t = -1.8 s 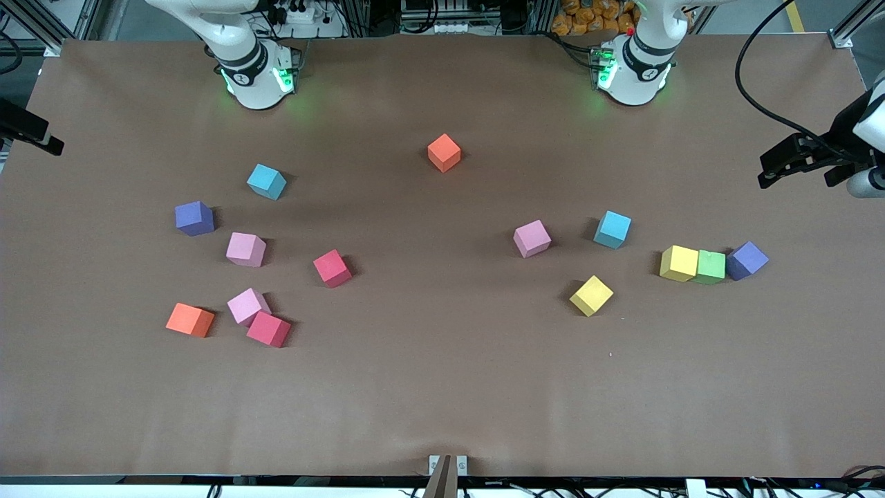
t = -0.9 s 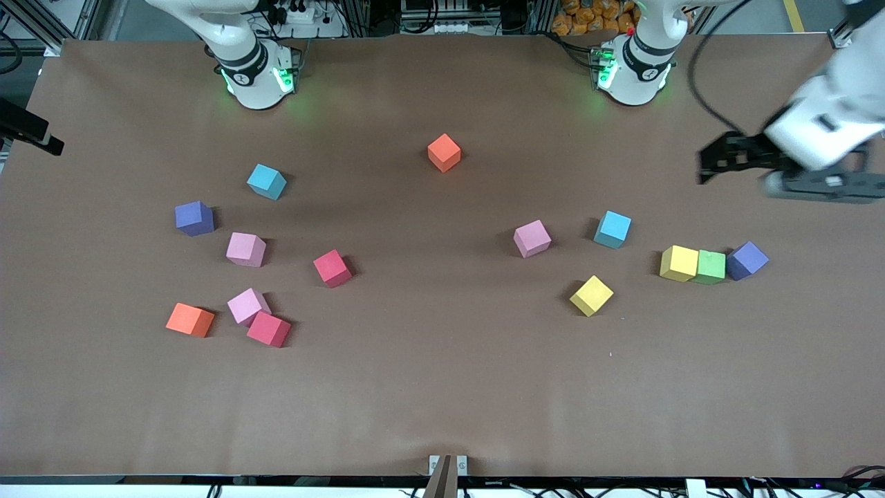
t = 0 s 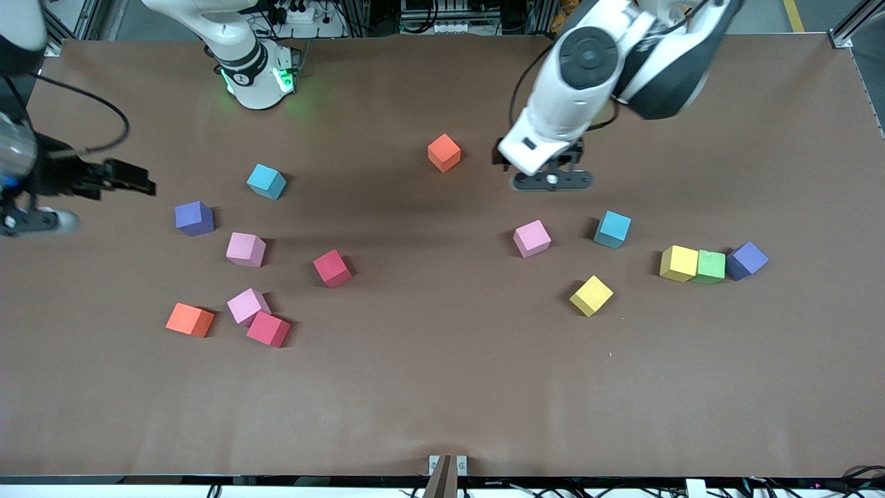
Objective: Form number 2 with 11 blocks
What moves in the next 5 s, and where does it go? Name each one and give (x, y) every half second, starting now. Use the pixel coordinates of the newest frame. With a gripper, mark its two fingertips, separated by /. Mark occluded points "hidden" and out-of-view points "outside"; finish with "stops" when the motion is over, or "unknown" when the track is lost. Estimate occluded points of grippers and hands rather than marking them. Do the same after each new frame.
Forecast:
orange block: (444, 152) (444, 152) (444, 152) (444, 152) (444, 152) (444, 152) (444, 152) (438, 151) (419, 139) (405, 133) (397, 133)
red block: (270, 329) (270, 329) (270, 329) (270, 329) (270, 329) (270, 329) (270, 329) (270, 329) (271, 330) (281, 324) (294, 312)
robot's left gripper: (505, 168)/(550, 166) (466, 155)/(506, 150) (442, 152)/(478, 144) (432, 150)/(464, 138) (422, 152)/(453, 140) (427, 150)/(457, 138) (428, 154)/(457, 141) (429, 154)/(448, 147) (403, 132)/(423, 128) (386, 112)/(405, 112) (383, 123)/(402, 124)
robot's right gripper: (104, 195)/(155, 191) (147, 233)/(193, 228) (209, 288)/(250, 270) (236, 332)/(266, 300) (258, 349)/(281, 315) (263, 345)/(284, 312) (258, 346)/(278, 312) (261, 344)/(278, 315) (265, 340)/(277, 319) (270, 339)/(282, 317) (285, 319)/(298, 298)

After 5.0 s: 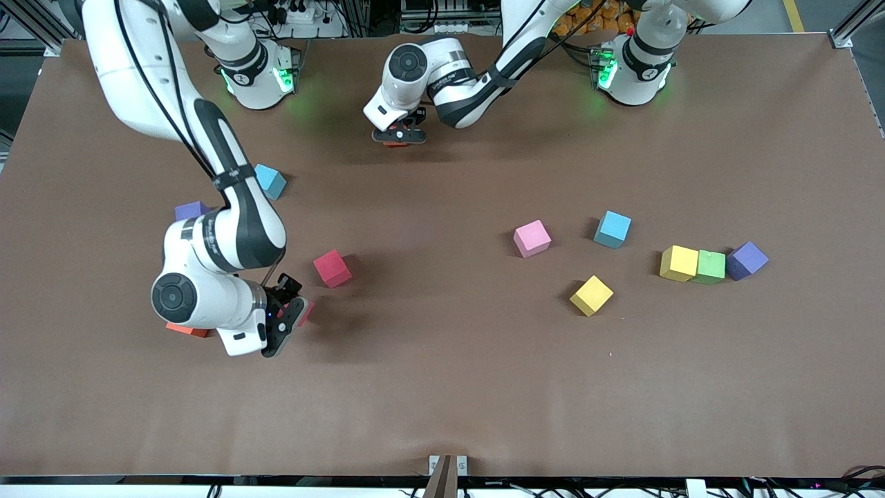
red block: (295, 311) (286, 275) (276, 237) (277, 222) (291, 216) (325, 201) (370, 184) (407, 166) (427, 146) (424, 138) (420, 138)
robot's left gripper: (383, 123)/(402, 124) (385, 116)/(404, 118) (386, 119)/(405, 122) (383, 129)/(413, 131) (387, 114)/(422, 111) (439, 143)/(475, 133) (509, 185)/(546, 168) (563, 223)/(601, 208) (567, 232)/(605, 220) (574, 248)/(610, 232) (571, 262)/(605, 244)
robot's right gripper: (285, 318)/(299, 297) (276, 285)/(289, 262) (266, 244)/(278, 221) (267, 232)/(279, 208) (282, 226)/(293, 202) (317, 222)/(325, 198) (366, 202)/(371, 178) (408, 177)/(411, 155) (427, 153)/(428, 132) (422, 147)/(423, 127) (419, 146)/(420, 127)

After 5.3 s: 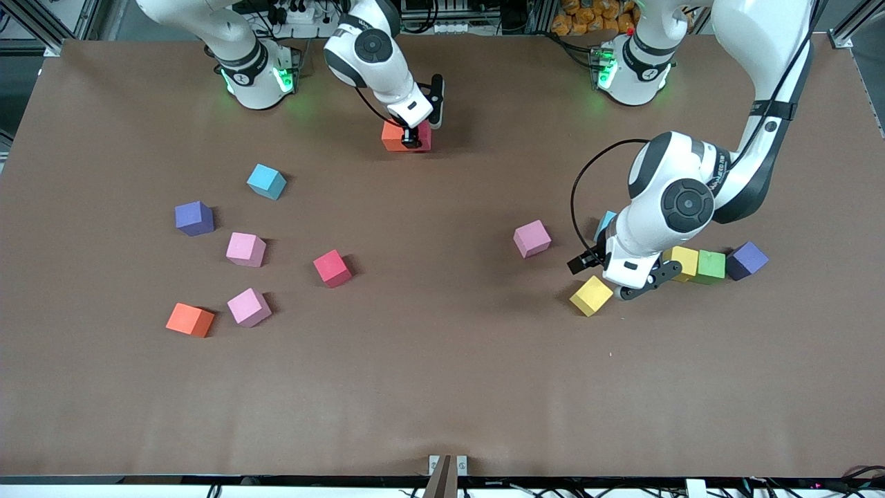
robot's left gripper: (576, 267)/(611, 249) (576, 267)/(610, 249) (575, 267)/(610, 249) (569, 266)/(604, 248) (566, 266)/(601, 249) (567, 266)/(602, 249) (568, 268)/(603, 250) (564, 261)/(600, 242) (561, 256)/(596, 236) (545, 247)/(581, 229) (527, 246)/(561, 232)
robot's right gripper: (418, 145)/(419, 126) (417, 145)/(419, 126) (418, 144)/(420, 125) (418, 143)/(420, 124) (417, 146)/(420, 119) (416, 147)/(420, 117) (413, 147)/(418, 117) (408, 147)/(414, 117) (396, 151)/(405, 119) (352, 187)/(372, 157) (299, 228)/(329, 201)

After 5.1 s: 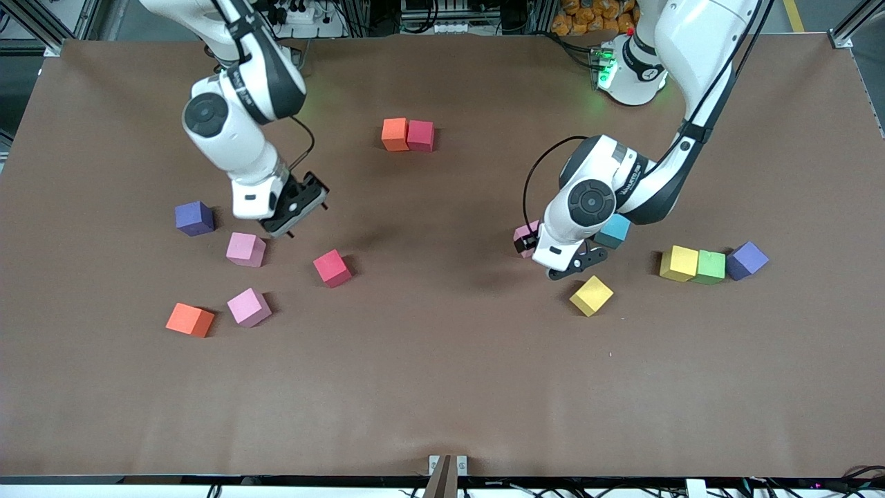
pink block: (532, 238) (532, 238) (532, 238) (531, 240) (514, 228) (487, 200) (475, 178) (467, 164) (463, 159) (457, 152) (454, 145)
robot's left gripper: (525, 246)/(560, 232) (519, 244)/(553, 231) (517, 245)/(550, 232) (518, 247)/(544, 237) (513, 243)/(533, 229) (481, 209)/(497, 192) (474, 187)/(487, 168) (465, 172)/(474, 151) (463, 173)/(466, 152) (457, 163)/(459, 142) (455, 159)/(456, 137)
robot's right gripper: (291, 235)/(322, 209) (280, 264)/(314, 244) (303, 268)/(337, 251) (317, 270)/(350, 253) (319, 273)/(351, 256) (316, 278)/(348, 259) (314, 281)/(346, 262) stops

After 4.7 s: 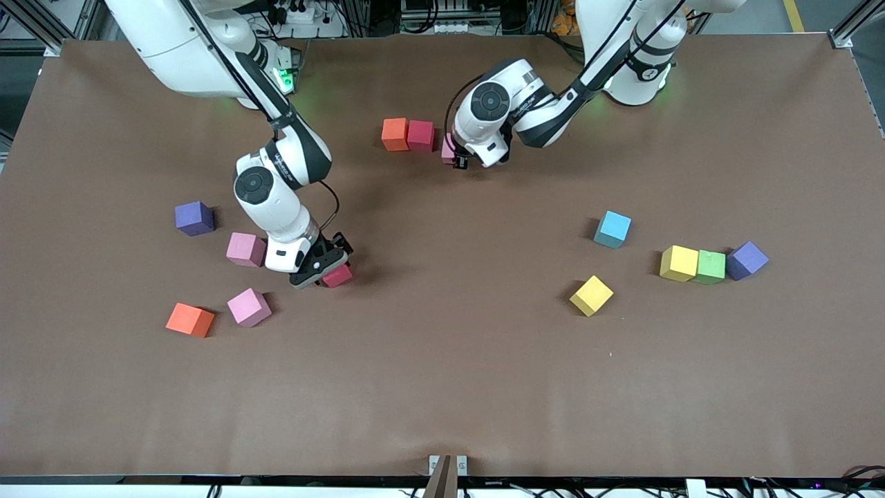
red block: (333, 270) (332, 272) (332, 276) (339, 275) (349, 271) (363, 264) (380, 252) (398, 238) (416, 219) (429, 195) (437, 174)
robot's left gripper: (455, 161)/(457, 139) (454, 156)/(454, 134) (449, 150)/(450, 128) (444, 148)/(445, 127) (444, 146)/(445, 125) (444, 147)/(445, 126) (445, 152)/(446, 119) (452, 157)/(455, 124) (480, 190)/(488, 156) (531, 232)/(545, 197) (582, 258)/(603, 227)
robot's right gripper: (318, 282)/(346, 265) (323, 282)/(343, 269) (322, 285)/(343, 273) (327, 284)/(349, 272) (338, 278)/(360, 267) (350, 269)/(372, 261) (368, 258)/(391, 252) (384, 243)/(408, 240) (402, 224)/(425, 222) (420, 196)/(442, 195) (427, 176)/(449, 176)

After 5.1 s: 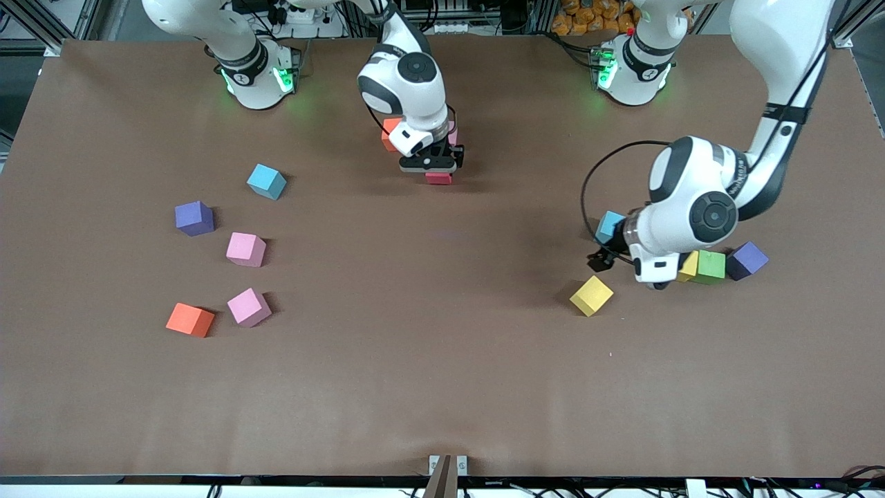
robot's left gripper: (593, 259)/(617, 230) (627, 254)/(664, 240) (641, 240)/(683, 239) (621, 234)/(662, 245) (618, 230)/(657, 242) (607, 221)/(644, 233) (598, 218)/(634, 231) (595, 219)/(630, 231) (593, 220)/(627, 232) (606, 229)/(627, 237) (569, 234)/(592, 238)
robot's right gripper: (428, 173)/(450, 173) (431, 164)/(453, 164) (431, 160)/(453, 161) (430, 160)/(452, 161) (425, 158)/(457, 160) (425, 170)/(458, 172) (401, 196)/(437, 194) (354, 234)/(391, 226) (298, 269)/(335, 252) (263, 286)/(297, 264) (247, 303)/(277, 277)

